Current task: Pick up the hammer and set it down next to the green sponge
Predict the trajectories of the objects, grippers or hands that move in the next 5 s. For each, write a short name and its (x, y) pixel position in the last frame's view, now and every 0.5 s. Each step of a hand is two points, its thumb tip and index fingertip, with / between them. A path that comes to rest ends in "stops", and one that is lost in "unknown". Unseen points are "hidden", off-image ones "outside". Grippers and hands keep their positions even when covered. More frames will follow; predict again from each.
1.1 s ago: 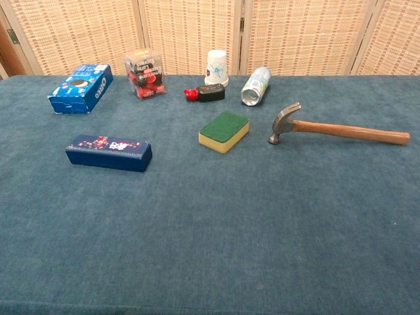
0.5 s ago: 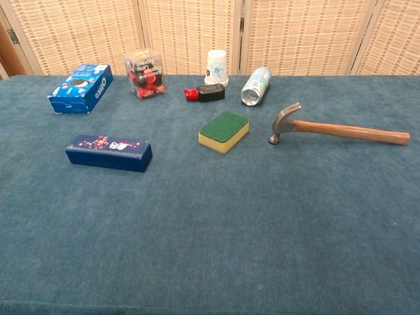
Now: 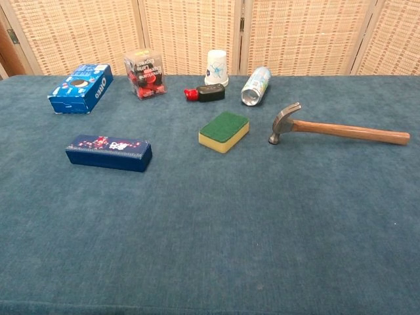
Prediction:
claw hammer with wooden handle: (332, 129) (332, 129) (332, 129) (332, 129) (332, 129) (332, 129) (332, 128) (335, 124) (333, 104) (327, 90) (307, 86)
five-fingered robot hand: outside (379, 129)/(356, 89) (337, 136)/(321, 108) (319, 141)/(306, 118) (306, 142)/(296, 123) (305, 137)/(299, 123) (305, 132)/(299, 121) (304, 127)/(297, 119) (302, 112)/(293, 106) (295, 96)/(287, 89) (275, 88)/(268, 81)

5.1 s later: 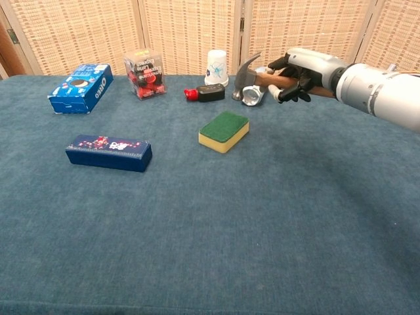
claw hammer with wooden handle: (303, 85) (294, 93) (290, 90) (288, 87) (290, 92) (289, 99) (304, 79) (329, 81) (334, 109) (320, 125) (317, 145)
five-fingered robot hand: (271, 87)/(264, 79) (260, 96)/(253, 89) (256, 93)/(250, 85) (256, 89)/(249, 81) (257, 91)/(251, 83) (254, 101)/(248, 94) (271, 78)/(266, 69) (299, 80)/(292, 70) (305, 111)/(298, 101) (294, 125)/(286, 90) (333, 99)/(325, 53)

